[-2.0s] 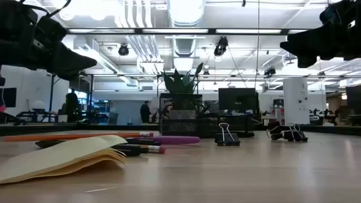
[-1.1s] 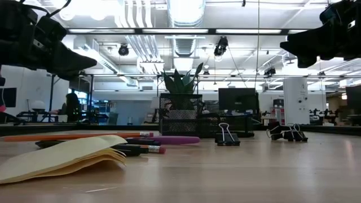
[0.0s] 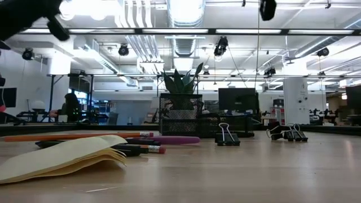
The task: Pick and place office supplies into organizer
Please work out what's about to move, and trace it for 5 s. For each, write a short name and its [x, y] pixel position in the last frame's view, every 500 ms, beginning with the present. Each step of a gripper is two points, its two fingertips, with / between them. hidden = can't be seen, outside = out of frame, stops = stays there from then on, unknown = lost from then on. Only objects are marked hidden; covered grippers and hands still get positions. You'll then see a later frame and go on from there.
black binder clip 1: [276, 133] [276, 133] [276, 133] [276, 133] [276, 133] [275, 133] [261, 126] [227, 108] [197, 98] [179, 119] [178, 128]
robot's left gripper: outside outside [76, 16]/[76, 16] [90, 29]/[90, 29] stops
robot's right gripper: outside [293, 52]/[293, 56] [282, 114]/[267, 108] [282, 130]/[270, 127] [280, 140]/[272, 137] [273, 135]/[269, 134] [276, 136]/[273, 135] [264, 128]/[264, 127] [191, 103]/[191, 103] [180, 115]/[182, 115] [236, 98]/[231, 97]

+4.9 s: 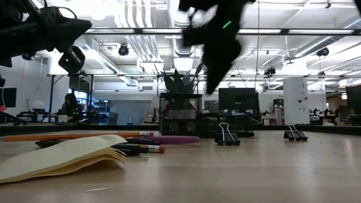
black binder clip 2: [296, 134] [296, 134] [296, 134] [299, 135] [269, 119] [198, 115] [184, 124] [185, 127] stops
robot's left gripper: [90, 28]/[90, 28] [90, 29]/[90, 29] [92, 32]/[92, 32] [93, 35]/[93, 35] stops
robot's right gripper: [210, 97]/[208, 96] [295, 107]/[284, 107] [305, 130]/[293, 129] [303, 133]/[296, 133] [288, 127]/[288, 127] [192, 108]/[192, 108] [184, 102]/[184, 102] [198, 103]/[199, 102] [234, 110]/[224, 111] [236, 135]/[229, 136] [228, 131]/[225, 133]

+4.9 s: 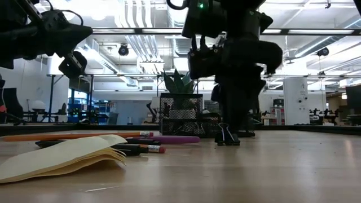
black binder clip 3: [227, 136] [222, 135] [182, 100] [183, 123] [183, 125] stops
robot's left gripper: [91, 36]/[91, 36] [91, 38]/[91, 38] [91, 38]/[91, 38] [90, 38]/[90, 38] [88, 8]/[88, 8] [98, 2]/[98, 2] [107, 70]/[107, 70] [129, 96]/[126, 97] [138, 104]/[125, 107] [132, 120]/[121, 122] [129, 128]/[118, 130]
robot's right gripper: [232, 133]/[228, 135] [223, 132]/[223, 132] [180, 94]/[180, 94] [181, 108]/[182, 107] [159, 81]/[160, 81] [183, 59]/[187, 61] [228, 49]/[229, 50] [292, 49]/[286, 47] [310, 53]/[305, 53] [315, 65]/[309, 63] [315, 65]/[310, 64]

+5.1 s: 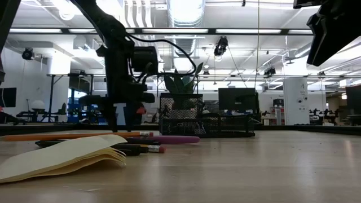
robot's left gripper: [128, 131]/[117, 133] [121, 131]/[120, 132] [146, 86]/[146, 87] [165, 82]/[165, 82] [106, 99]/[106, 99] [107, 104]/[106, 104] [128, 118]/[118, 120] [116, 130]/[107, 132] [116, 136]/[108, 138] [119, 130]/[117, 131] [162, 83]/[160, 82]
robot's right gripper: [315, 65]/[310, 64] [315, 65]/[311, 64] [315, 65]/[311, 64] [315, 65]/[312, 65] [320, 68]/[316, 67] [319, 72]/[316, 70] [320, 75]/[318, 73] [321, 77]/[319, 75] [320, 77]/[319, 75] [321, 77]/[320, 75] [324, 78]/[322, 76]

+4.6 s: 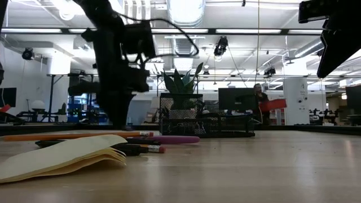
purple-handled scissors: [164, 140] [164, 140] [164, 140] [164, 140] [164, 140] [164, 140] [164, 140] [169, 139] [170, 139] [175, 138] [191, 120]
robot's left gripper: [124, 124]/[121, 124] [169, 81]/[168, 80] [178, 112]/[179, 113] [174, 105]/[175, 105] [126, 95]/[115, 91] [98, 100]/[84, 95] [92, 83]/[82, 78] [94, 67]/[85, 60] [98, 70]/[91, 65] [101, 71]/[95, 67] [103, 69]/[97, 65]
robot's right gripper: [321, 77]/[320, 75] [324, 78]/[322, 76] [323, 78]/[323, 76] [323, 78]/[322, 76] [314, 77]/[310, 76] [233, 81]/[230, 83] [171, 123]/[171, 120] [169, 136]/[172, 134] [173, 134]/[173, 132] [181, 145]/[180, 144] [199, 113]/[197, 112]

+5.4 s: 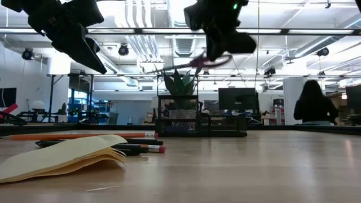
purple-handled scissors: [193, 64] [208, 65] [204, 76] [200, 84] [195, 92] [191, 99] stops
robot's left gripper: [105, 67]/[100, 64] [105, 67]/[101, 63] [110, 63]/[106, 58] [111, 62]/[107, 56] [111, 62]/[107, 56] [92, 78]/[77, 71] [92, 116]/[82, 110] [100, 117]/[94, 113] [95, 123]/[90, 120] [92, 123]/[83, 120] [89, 136]/[81, 133]
robot's right gripper: [211, 60]/[210, 58] [224, 51]/[222, 49] [219, 64]/[217, 62] [217, 69]/[215, 68] [209, 72]/[201, 65] [211, 56]/[201, 53] [201, 36]/[203, 43] [204, 33]/[208, 42] [206, 35]/[210, 43] [209, 42]/[212, 48] [213, 69]/[218, 69]

